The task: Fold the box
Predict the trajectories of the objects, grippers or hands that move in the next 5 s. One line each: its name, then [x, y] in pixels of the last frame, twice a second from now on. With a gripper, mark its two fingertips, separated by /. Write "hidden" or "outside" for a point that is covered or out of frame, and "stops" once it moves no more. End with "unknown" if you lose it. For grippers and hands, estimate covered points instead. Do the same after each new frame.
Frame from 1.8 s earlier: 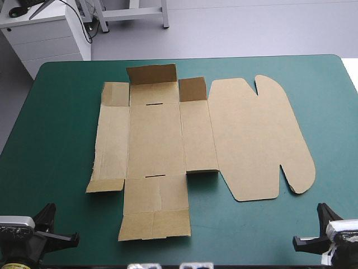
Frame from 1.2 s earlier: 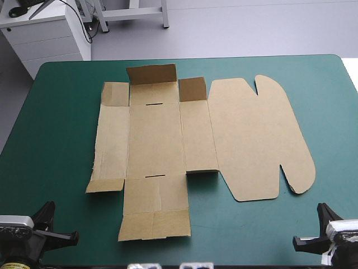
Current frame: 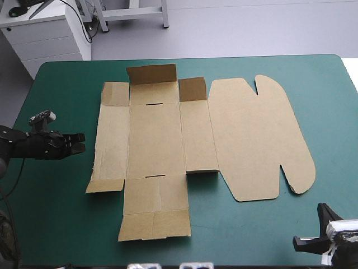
brown cardboard box: [199, 143] [199, 143] [199, 143] [199, 143] [194, 145] [186, 145] [182, 147] [182, 158] [175, 163] [173, 157] [171, 153]
left gripper: [84, 137]/[85, 147] [88, 140]/[93, 149] [101, 144]/[108, 151] [105, 149]/[119, 146] [109, 150]/[116, 151] [104, 142]/[107, 144] [105, 132]/[108, 134] [117, 127]/[121, 129] [125, 115]/[127, 118] [137, 96]/[138, 100] [144, 83]/[144, 87]

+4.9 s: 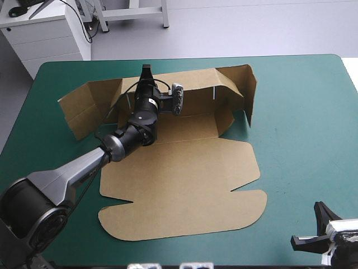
brown cardboard box: [171, 153] [171, 155] [171, 157] [171, 159] [171, 158] [171, 158] [178, 161] [191, 168] [189, 170] [185, 168] [184, 167]
left gripper: [145, 81]/[145, 86] [141, 87]/[141, 92] [138, 94]/[138, 98] [134, 100]/[134, 104] [133, 95]/[133, 100] [136, 96]/[136, 100] [144, 99]/[144, 103] [156, 109]/[156, 113] [155, 112]/[155, 116] [150, 104]/[150, 109] [151, 103]/[151, 108]
right gripper: [292, 242]/[318, 202] [292, 242]/[318, 203] [292, 242]/[317, 203] [291, 242]/[317, 203] [291, 240]/[316, 202] [287, 230]/[310, 197] [283, 220]/[303, 192] [282, 220]/[301, 193] [282, 220]/[300, 194] [281, 173]/[297, 155] [272, 112]/[284, 105]

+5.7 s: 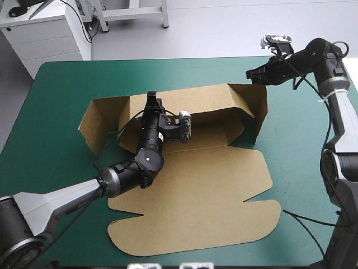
brown cardboard box: [183, 167] [183, 168] [183, 168] [179, 171] [175, 174] [174, 174] [173, 174] [171, 174] stops
right gripper: [246, 75]/[252, 82] [248, 77]/[257, 85] [247, 79]/[258, 88] [248, 92]/[259, 100] [250, 104]/[260, 112] [249, 114]/[257, 122] [247, 124]/[254, 132] [244, 137]/[248, 139] [234, 155]/[233, 145] [227, 158]/[220, 147] [222, 154]/[219, 142]

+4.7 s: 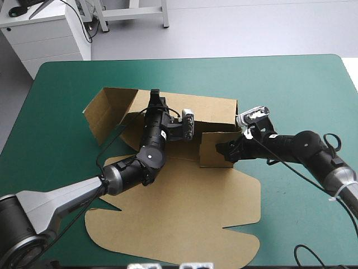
brown cardboard box: [171, 174] [169, 176] [167, 177] [167, 176] [171, 175] [175, 173] [180, 174] [185, 175] [191, 177] [201, 181] [204, 179]
left gripper: [156, 100]/[156, 104] [154, 99]/[154, 104] [153, 99]/[153, 105] [159, 95]/[158, 118] [165, 100]/[164, 123] [172, 104]/[171, 128] [130, 102]/[132, 122] [79, 98]/[83, 114] [50, 96]/[56, 109] stops
right gripper: [225, 157]/[216, 147] [220, 152]/[220, 140] [216, 147]/[223, 134] [216, 141]/[224, 130] [217, 131]/[226, 123] [219, 122]/[227, 117] [222, 120]/[230, 116] [224, 120]/[233, 117] [226, 117]/[236, 117] [225, 109]/[239, 114] [219, 105]/[232, 114]

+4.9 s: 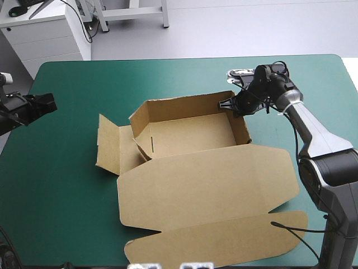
brown cardboard box: [204, 179] [204, 179] [204, 179] [204, 179] [204, 179] [212, 173] [231, 159] [217, 142] [189, 136] [195, 137] [202, 138]
left gripper: [53, 96]/[56, 107] [53, 96]/[56, 107] [53, 96]/[56, 107] [53, 97]/[57, 107] [54, 98]/[57, 107] [54, 98]/[57, 107] [54, 99]/[57, 106] [56, 102]/[59, 107] [58, 110]/[60, 113] [102, 106]/[104, 109] [117, 98]/[118, 101]
right gripper: [219, 105]/[234, 113] [218, 106]/[226, 116] [221, 99]/[225, 109] [222, 113]/[228, 125] [222, 118]/[233, 129] [233, 114]/[249, 122] [259, 104]/[274, 107] [269, 96]/[280, 96] [263, 92]/[271, 91] [259, 88]/[268, 88] [249, 89]/[259, 88]

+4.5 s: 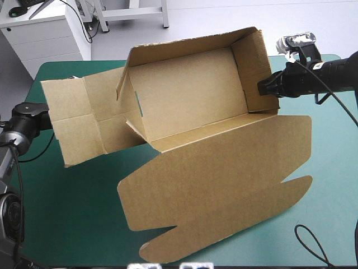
brown cardboard box: [195, 137] [202, 138] [210, 140] [210, 141] [211, 142] [212, 143] [209, 147] [206, 146] stops
left gripper: [103, 106]/[105, 109] [117, 97]/[119, 100] [132, 89]/[132, 92] [134, 91]/[134, 95] [136, 93]/[136, 97] [141, 98]/[143, 103] [149, 102]/[150, 107] [140, 100]/[142, 107] [142, 103]/[146, 109] [143, 107]/[151, 108] [134, 110]/[150, 104]
right gripper: [259, 88]/[268, 88] [249, 89]/[259, 88] [239, 90]/[251, 89] [239, 91]/[251, 90] [239, 92]/[251, 91] [240, 93]/[251, 91] [232, 96]/[244, 93] [221, 93]/[235, 90] stops

